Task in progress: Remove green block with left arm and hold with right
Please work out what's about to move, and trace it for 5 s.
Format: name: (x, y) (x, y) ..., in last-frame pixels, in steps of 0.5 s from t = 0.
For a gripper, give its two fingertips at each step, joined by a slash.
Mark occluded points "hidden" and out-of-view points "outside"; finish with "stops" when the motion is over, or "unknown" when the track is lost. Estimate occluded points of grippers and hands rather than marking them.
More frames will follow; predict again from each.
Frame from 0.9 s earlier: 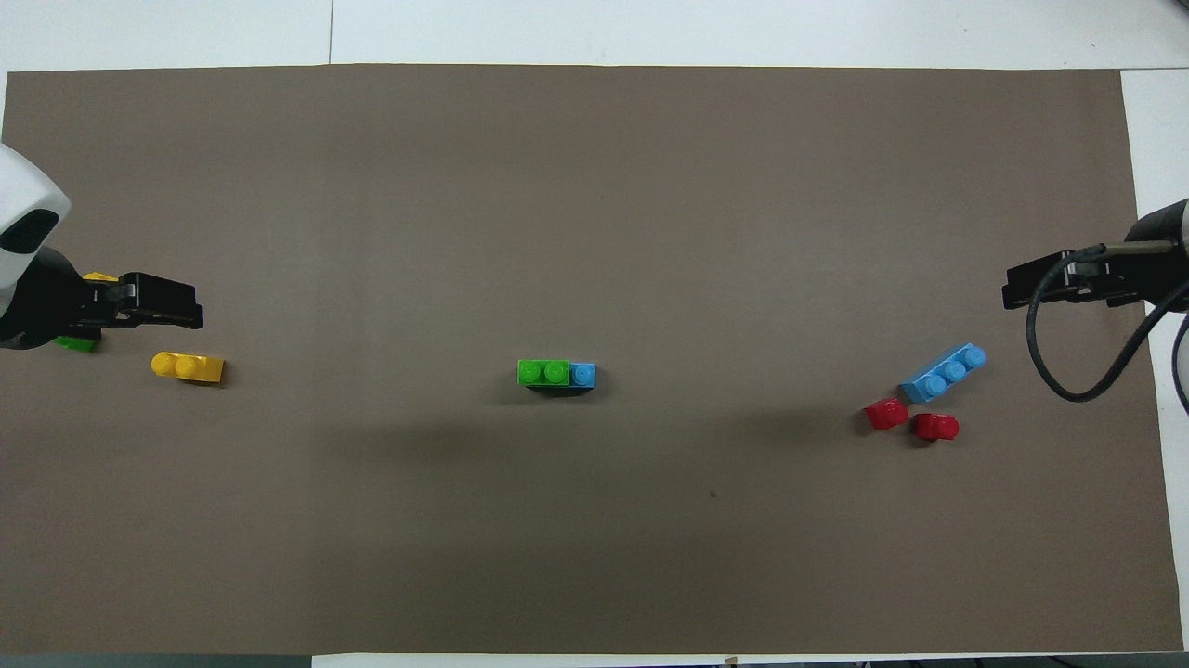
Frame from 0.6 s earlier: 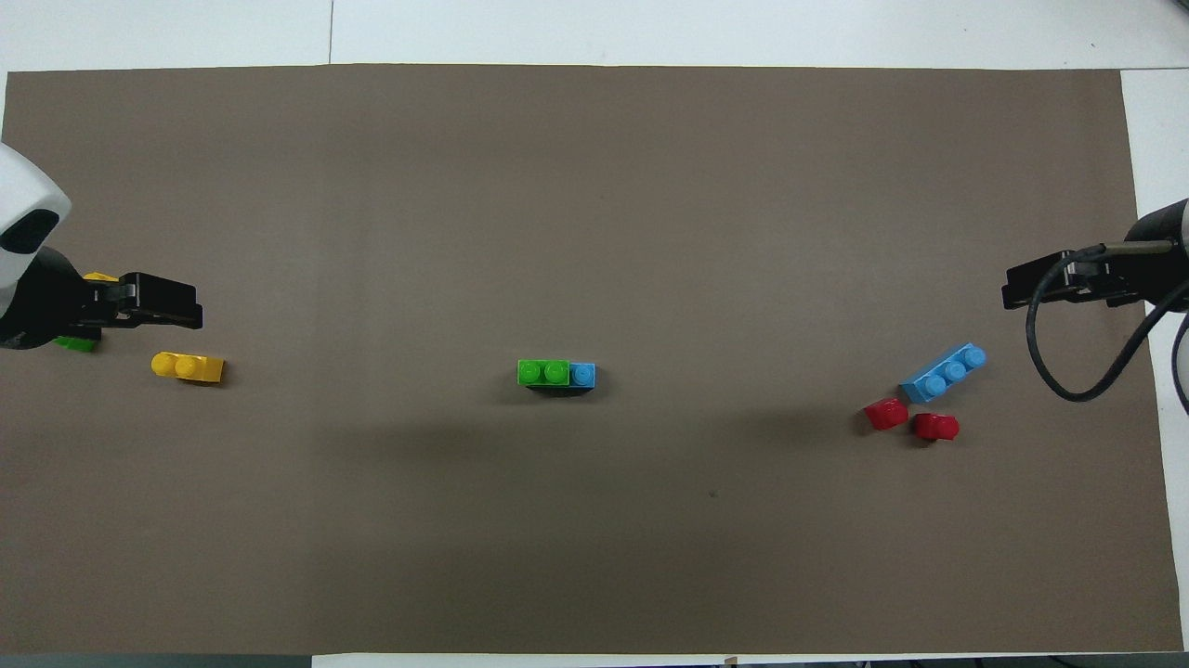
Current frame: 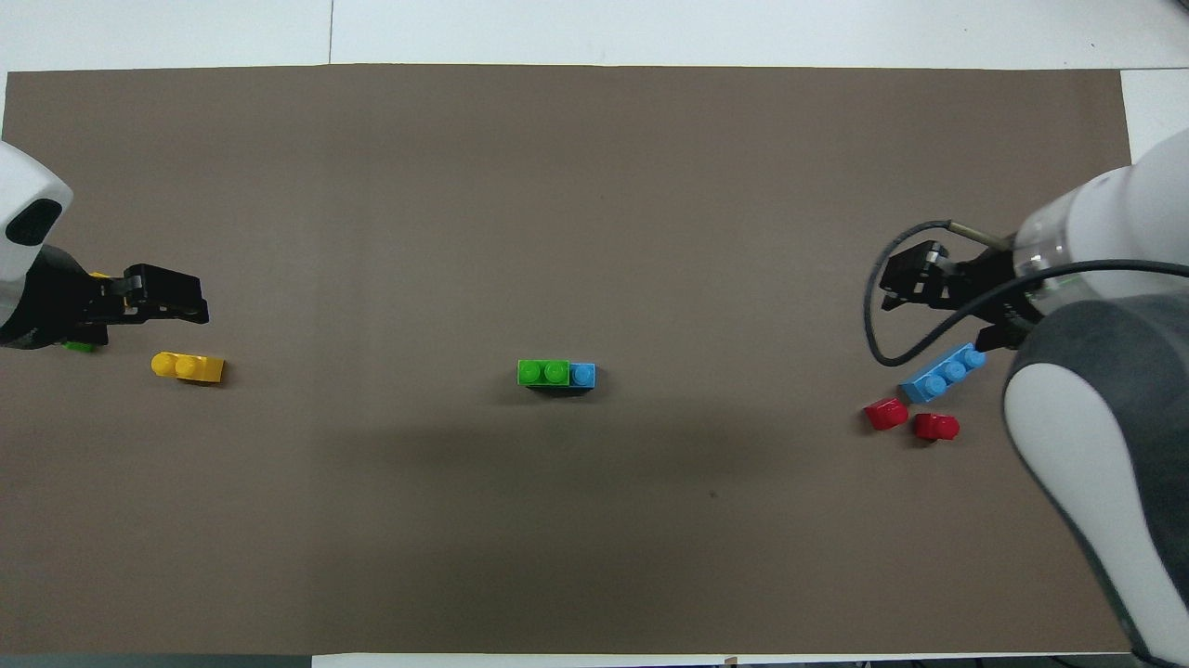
green block: (544, 373) (544, 373) (544, 373) (544, 373) (544, 373) (544, 373) (544, 373) (544, 375) (537, 368) (423, 346) (309, 325)
long blue block: (557, 377) (557, 377) (557, 377) (557, 377) (557, 377) (557, 377) (557, 377) (557, 377) (566, 371) (665, 346) (764, 322)
robot's left gripper: (196, 308)/(102, 331) (274, 283)/(201, 343) (403, 322)/(372, 404) (486, 337)/(481, 413) (507, 330)/(512, 402) (518, 330)/(525, 399) (523, 333)/(529, 401) (523, 335)/(528, 398) (528, 355)/(530, 380) (449, 318)/(450, 346) (297, 299)/(292, 329)
robot's right gripper: (964, 342)/(880, 301) (778, 378)/(745, 300) (693, 385)/(680, 309) (631, 393)/(624, 322) (610, 398)/(605, 330) (593, 406)/(588, 340) (576, 397)/(574, 356) (574, 388)/(573, 364) (577, 382)/(576, 358) (573, 383)/(573, 359) (689, 322)/(684, 298)

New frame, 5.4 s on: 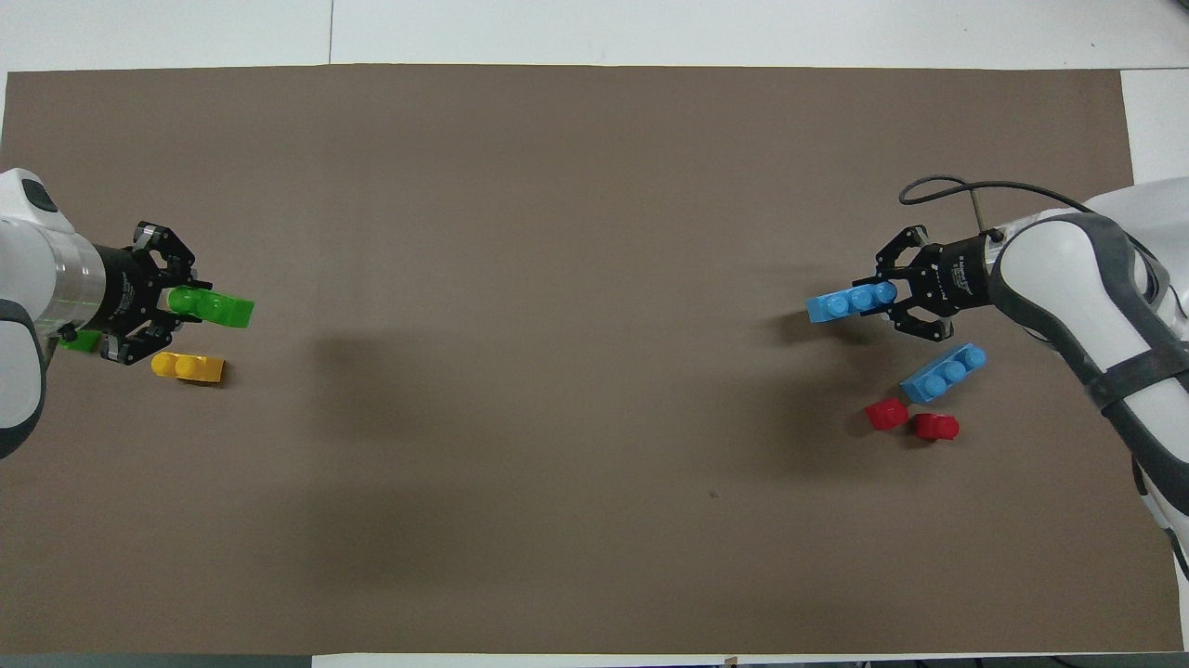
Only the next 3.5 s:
green block: (210, 306) (225, 277) (241, 271) stops
long blue block: (851, 301) (872, 318) stops
robot's left gripper: (199, 283)/(191, 311) (213, 253)/(205, 277) (234, 250)/(225, 272) (241, 234)/(215, 279) (213, 207)/(169, 262) (149, 243)/(69, 280) (122, 323)/(26, 341) (139, 342)/(43, 355)
robot's right gripper: (861, 309)/(855, 285) (884, 324)/(876, 300) (888, 327)/(881, 304) (884, 330)/(877, 305) (910, 321)/(887, 256) (979, 318)/(919, 269) (1098, 321)/(1007, 301) (1107, 299)/(1010, 293)

